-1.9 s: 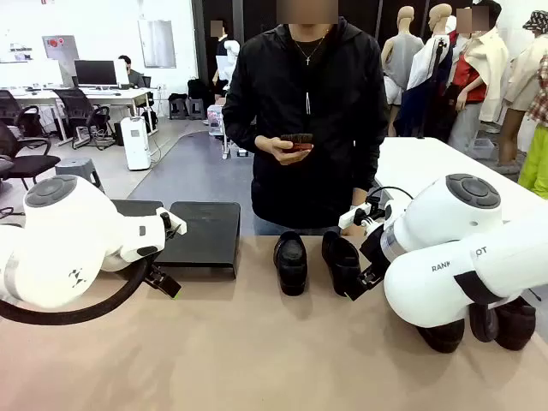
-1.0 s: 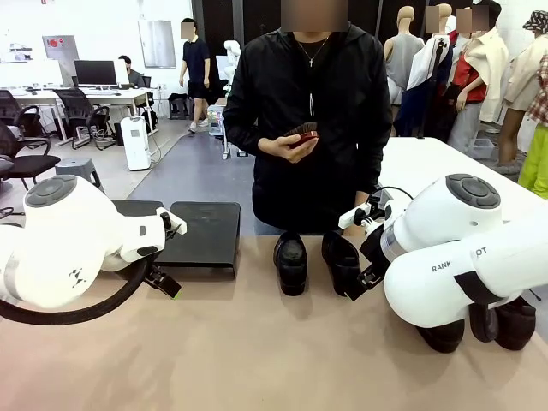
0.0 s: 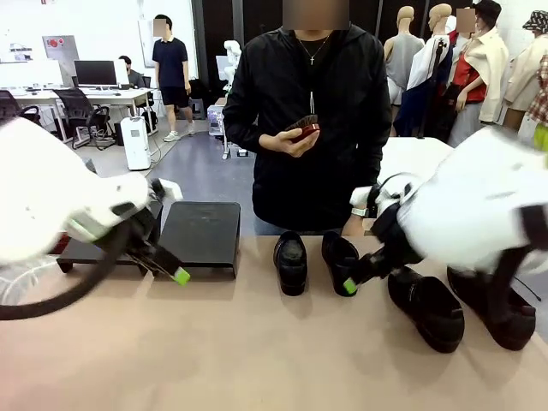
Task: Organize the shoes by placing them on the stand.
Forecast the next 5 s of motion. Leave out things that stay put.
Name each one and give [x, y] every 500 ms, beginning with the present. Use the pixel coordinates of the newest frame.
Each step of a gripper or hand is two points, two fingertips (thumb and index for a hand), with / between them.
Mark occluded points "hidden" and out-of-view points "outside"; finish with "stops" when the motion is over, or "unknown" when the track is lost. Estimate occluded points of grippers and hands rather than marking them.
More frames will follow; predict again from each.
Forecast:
black leather shoe: [291, 263] [291, 263] [291, 263] [291, 263] [291, 263] [292, 231] [285, 184] [285, 182] [286, 181] [290, 180] [295, 180]
red shoe brush: [301, 128] [301, 128] [300, 129] [295, 132] [285, 135] [277, 134] [264, 134] [270, 143] [277, 151] [283, 154] [288, 154]
hand on the left: [301, 131]/[319, 133] [301, 130]/[319, 132] [299, 131]/[317, 133] [293, 134]/[311, 135] [282, 137]/[301, 139] [272, 138]/[292, 140] [259, 138]/[278, 139] [265, 145]/[285, 145] [272, 153]/[291, 151] [278, 155]/[297, 153] [284, 156]/[304, 154]
hand on the right: [343, 233]/[348, 242] [344, 233]/[349, 242] [330, 224]/[334, 233] [304, 225]/[310, 240] [296, 254]/[308, 278] [304, 218]/[312, 242] [297, 172]/[301, 199] [298, 170]/[302, 198] [299, 169]/[302, 197] [303, 166]/[306, 195] [309, 165]/[312, 195]
robot's left gripper: [181, 278]/[156, 266] [34, 250]/[28, 237] outside outside stops
robot's right gripper: [384, 274]/[354, 284] [527, 248]/[499, 246] outside outside [485, 224]/[456, 223] [521, 221]/[494, 215] outside outside [463, 253]/[430, 252] [443, 263]/[408, 264] [475, 287]/[436, 292]

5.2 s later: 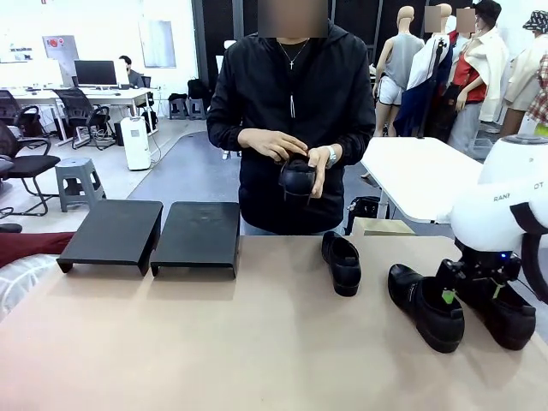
black leather shoe: [427, 307] [427, 307] [427, 307] [427, 307] [452, 287] [475, 268] [465, 256] [455, 257] [511, 262] [478, 270] [312, 281]
black leather shoe: [297, 180] [296, 178] [295, 176] [295, 174] [292, 175] [289, 175] [287, 189] [289, 222] [292, 248] [293, 264] [293, 264]
red shoe brush: [290, 154] [288, 152] [286, 151] [284, 149] [276, 135] [270, 126] [270, 126] [273, 128] [277, 130] stops
hand on the left: [287, 156]/[307, 154] [284, 154]/[303, 152] [281, 152]/[299, 149] [277, 150]/[295, 146] [270, 134]/[287, 136] [265, 124]/[281, 130] [265, 125]/[280, 130] [268, 127]/[283, 133] [271, 129]/[287, 136] [274, 132]/[289, 138] [275, 133]/[289, 139]
hand on the right: [311, 165]/[314, 195] [310, 163]/[314, 193] [310, 161]/[313, 191] [309, 159]/[313, 189] [306, 159]/[309, 189] [303, 159]/[305, 189] [302, 175]/[304, 204] [303, 208]/[309, 234] [304, 231]/[312, 254] [304, 245]/[314, 266] outside
robot's right gripper: [486, 295]/[447, 299] [476, 307]/[438, 310] [460, 306]/[431, 310] [451, 310]/[439, 311] [456, 303]/[454, 303] [513, 256]/[510, 255] [508, 261]/[506, 261] [439, 251]/[437, 251] outside [537, 262]/[534, 261] [346, 278]/[344, 277]

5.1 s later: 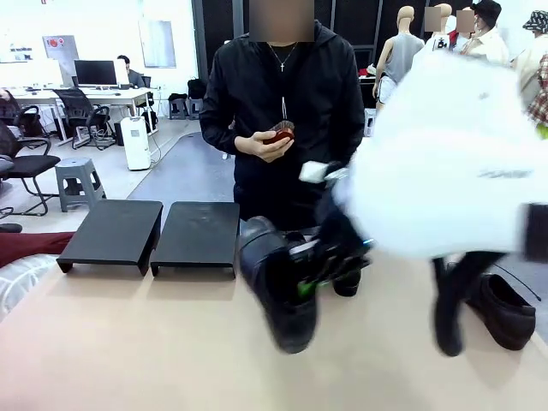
black leather shoe: [279, 283] [235, 332] [226, 357] stops
black leather shoe: [342, 263] hidden hidden hidden [343, 244] [331, 191] [318, 173] [314, 173] [323, 173] [336, 171] [342, 167]
red shoe brush: [279, 133] [277, 133] [280, 133] [283, 133] [288, 134] [286, 132] [279, 131] [277, 132] [291, 129] [309, 126] [323, 135]
hand on the left: [276, 134]/[289, 139] [273, 134]/[288, 139] [276, 134]/[290, 139] [279, 134]/[294, 139] [283, 134]/[298, 140] [282, 133]/[296, 138] [275, 132]/[290, 136] [273, 133]/[289, 137] [287, 128]/[301, 134] [306, 120]/[319, 128] [320, 133]/[338, 131]
hand on the right: outside outside [338, 229]/[345, 245] [350, 241]/[359, 262] [355, 232]/[365, 259] [345, 173]/[354, 197] [332, 156]/[335, 186] [328, 156]/[331, 189] [338, 155]/[339, 188] [351, 152]/[351, 186] [356, 150]/[355, 184]
robot's left gripper: outside outside outside outside outside outside outside outside outside outside [55, 257]/[35, 243]
robot's right gripper: [316, 287]/[313, 287] [248, 345]/[246, 345] [242, 366]/[236, 366] [251, 301]/[224, 291] [342, 282]/[298, 270] [323, 290]/[279, 286] [461, 259]/[419, 239] outside/[545, 215] outside/[531, 213] stops

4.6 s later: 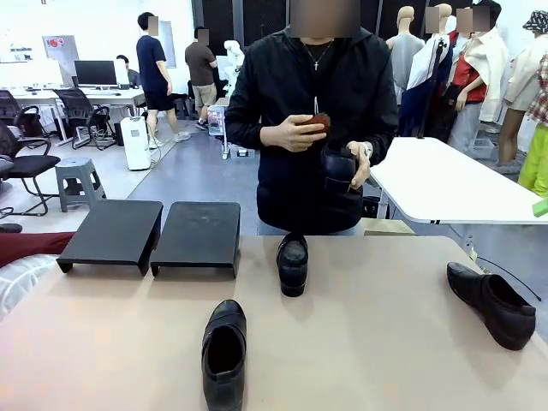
black leather shoe: [224, 357] [224, 357] [224, 357] [224, 357] [224, 357] [224, 357] [224, 357] [224, 357] [221, 357] [177, 301] [112, 246]
black leather shoe: [339, 170] [342, 166] [337, 166] [336, 167] [337, 166] [337, 162] [337, 159] stops
red shoe brush: [314, 125] [325, 137] [323, 137] [319, 136] [317, 134] [318, 132] [321, 132] stops
hand on the left: [312, 117]/[325, 126] [322, 137]/[341, 133] [318, 136]/[337, 133] [314, 136]/[333, 135] [310, 134]/[328, 133] [311, 132]/[328, 130] [314, 130]/[332, 128] stops
hand on the right: [354, 152]/[354, 186] [357, 149]/[355, 183] [352, 149]/[350, 183] [351, 151]/[350, 185] [352, 149]/[350, 184] [352, 145]/[350, 180] [353, 143]/[352, 178] stops
robot's left gripper: outside [109, 268]/[80, 255] [265, 298]/[214, 300] [272, 308]/[221, 309] [270, 346]/[222, 346] [278, 361]/[232, 362] [269, 361]/[232, 364] [260, 368]/[245, 369] [242, 368]/[240, 369] [185, 324]/[183, 324] [98, 250]/[96, 249]

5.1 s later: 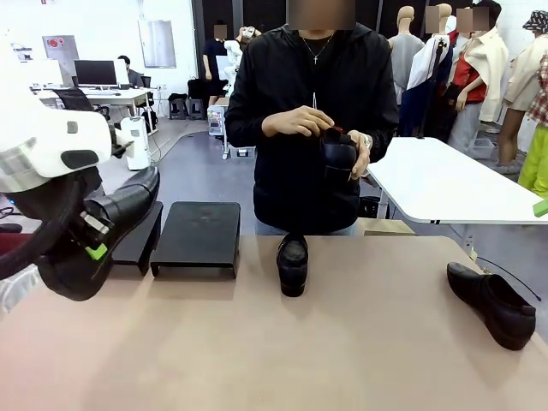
black leather shoe: [98, 235] [116, 240] [148, 217] [170, 223] [176, 227] [176, 231] stops
robot's left gripper: [99, 252]/[97, 251] [107, 264]/[105, 263] [158, 219]/[156, 218] [179, 224]/[177, 224] [185, 233]/[184, 233] [183, 232]/[181, 232] [191, 229]/[173, 225] [202, 219]/[167, 211] [146, 252]/[116, 239] [85, 238]/[67, 238] [93, 243]/[74, 243]

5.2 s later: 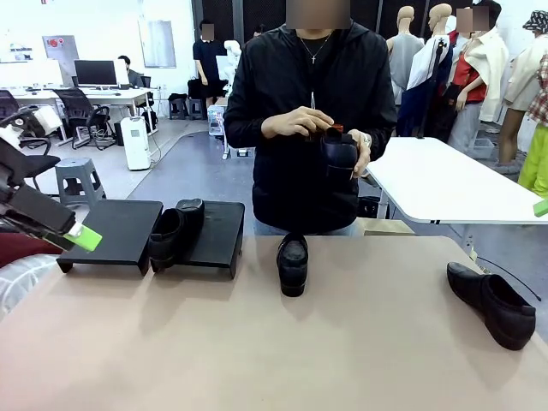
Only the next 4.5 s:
robot's right gripper: outside/[533, 213] outside/[533, 213] outside/[516, 224] [531, 248]/[480, 250] [526, 261]/[477, 264] [511, 289]/[470, 294] [505, 293]/[466, 297] [499, 298]/[461, 302] [493, 303]/[465, 305] [484, 306]/[476, 306]

